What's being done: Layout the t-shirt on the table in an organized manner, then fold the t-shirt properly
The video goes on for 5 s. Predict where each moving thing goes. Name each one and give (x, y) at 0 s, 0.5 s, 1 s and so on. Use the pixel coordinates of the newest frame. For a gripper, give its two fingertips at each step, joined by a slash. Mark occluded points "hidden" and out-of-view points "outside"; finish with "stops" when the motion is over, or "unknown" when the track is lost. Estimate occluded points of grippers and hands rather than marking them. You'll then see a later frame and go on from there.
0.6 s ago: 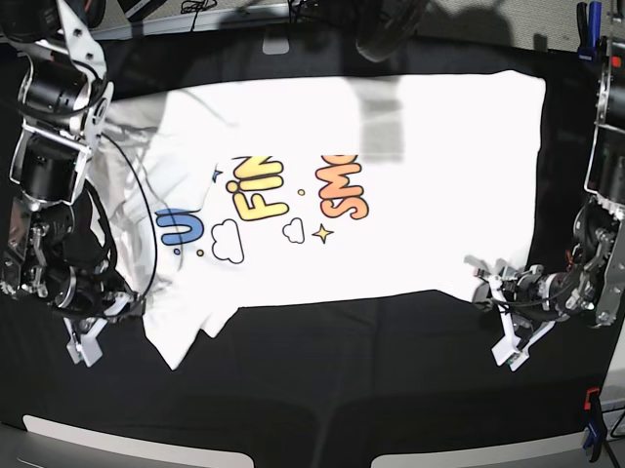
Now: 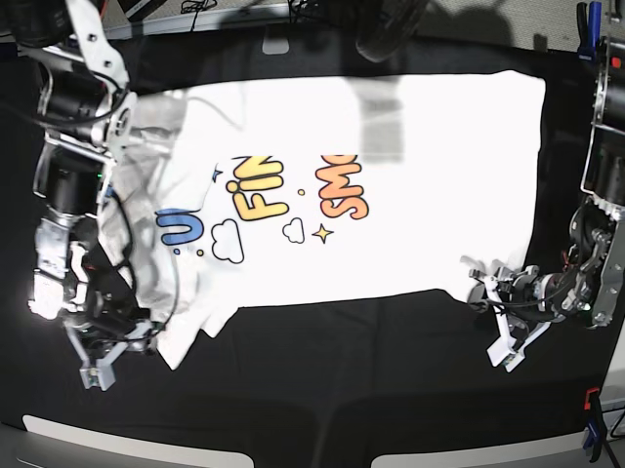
white printed t-shirt: (314, 193) (314, 193) (314, 193) (315, 191) (318, 178) (316, 151) stops
robot's left gripper: (476, 297)/(476, 297) (475, 298)/(475, 298) (474, 298)/(474, 298) (481, 290)/(481, 290) (513, 257)/(513, 257) (526, 206)/(526, 206) (521, 183)/(521, 183) (526, 189)/(514, 177) (525, 188)/(513, 175) stops
robot's right gripper: (151, 346)/(128, 344) (156, 307)/(133, 305) (165, 310)/(162, 310) (170, 289)/(167, 290) (165, 231)/(162, 233) (145, 214)/(141, 215) (138, 202)/(134, 204) (135, 255)/(104, 266) (139, 270)/(114, 269) (173, 251)/(149, 251) (160, 256)/(160, 256)

